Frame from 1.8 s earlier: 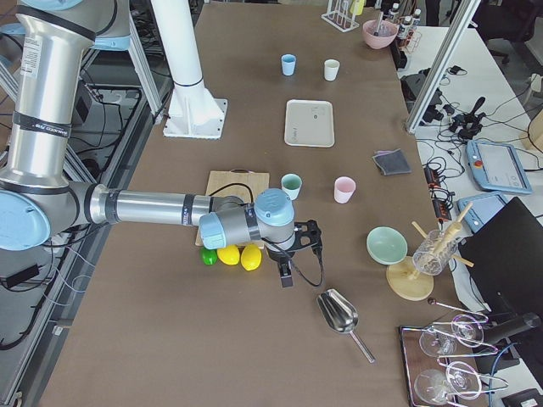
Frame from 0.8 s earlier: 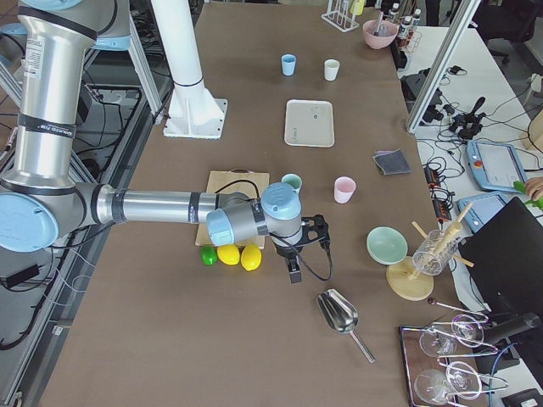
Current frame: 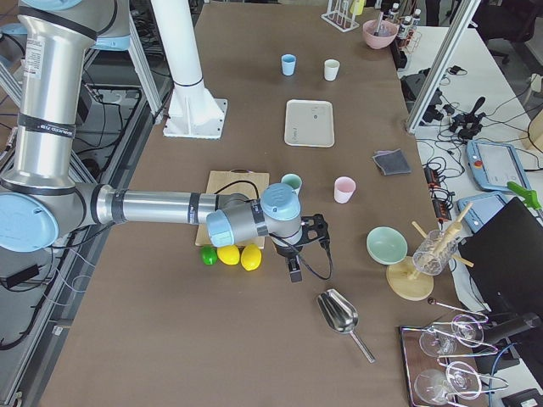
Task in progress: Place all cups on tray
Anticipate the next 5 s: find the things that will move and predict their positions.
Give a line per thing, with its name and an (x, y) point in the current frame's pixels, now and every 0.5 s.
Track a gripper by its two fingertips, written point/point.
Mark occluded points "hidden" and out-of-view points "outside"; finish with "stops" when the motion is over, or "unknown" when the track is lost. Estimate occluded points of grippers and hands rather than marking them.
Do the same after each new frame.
robot's left gripper: outside outside outside outside outside outside outside (297, 20)/(297, 25) (293, 43)/(292, 49) (293, 52)/(292, 58) (291, 58)/(291, 61)
robot's right gripper: (290, 249)/(296, 276) (291, 236)/(299, 262) (297, 197)/(302, 221) (296, 182)/(299, 204) (293, 182)/(296, 203) (291, 187)/(293, 201) (290, 188)/(291, 189) (300, 164)/(300, 165) (306, 142)/(306, 143) (303, 133)/(303, 134) (301, 131)/(301, 131)

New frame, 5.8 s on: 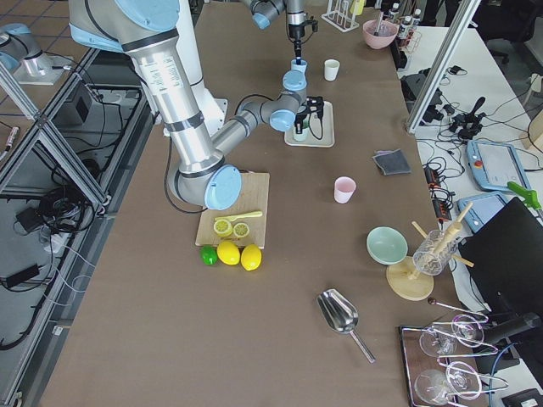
blue cup: (299, 70) (300, 84) (301, 99) stops
pink cup: (344, 190) (344, 190) (344, 190) (344, 190) (344, 190) (343, 190) (343, 183) (342, 163) (332, 150) (321, 136) (318, 132)
robot's left gripper: (298, 65)/(298, 65) (305, 81)/(305, 81) (304, 94)/(304, 94) (307, 86)/(308, 91) (315, 70)/(316, 76) (321, 63)/(321, 69) (331, 50)/(329, 58) (333, 51)/(332, 60) (331, 58)/(330, 65) (330, 65)/(330, 67) (335, 71)/(335, 72)
robot's right gripper: (300, 130)/(300, 132) (306, 121)/(306, 137) (320, 142)/(322, 161) (336, 167)/(339, 186) (347, 183)/(350, 201) (345, 192)/(347, 203) (342, 193)/(342, 194) (342, 168)/(342, 169) (327, 144)/(327, 145) (320, 138)/(320, 139) (316, 134)/(316, 135)

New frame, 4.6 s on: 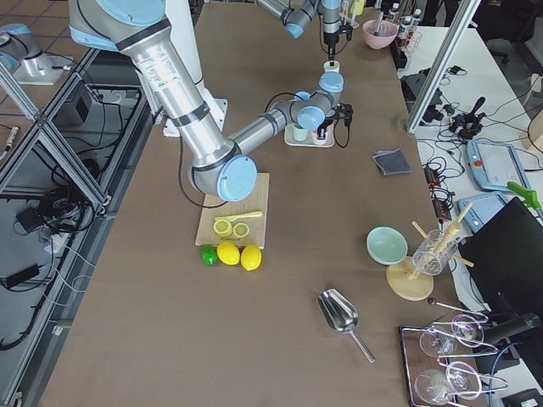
cream cup: (331, 71) hidden hidden hidden hidden (320, 106) stops
robot's left gripper: (332, 66)/(332, 67) (334, 75)/(334, 75) (322, 91)/(322, 92) (318, 96)/(318, 97) (337, 64)/(336, 71) (340, 30)/(337, 39) (332, 10)/(329, 18) (318, 7)/(315, 15) (315, 2)/(313, 10) stops
robot's right gripper: (319, 137)/(319, 138) (317, 133)/(317, 134) (325, 123)/(324, 135) (334, 122)/(333, 140) (340, 135)/(339, 154) (346, 177)/(348, 200) (335, 234)/(341, 261) (328, 254)/(334, 283) (330, 256)/(336, 284) (331, 252)/(337, 280) (330, 251)/(336, 279)

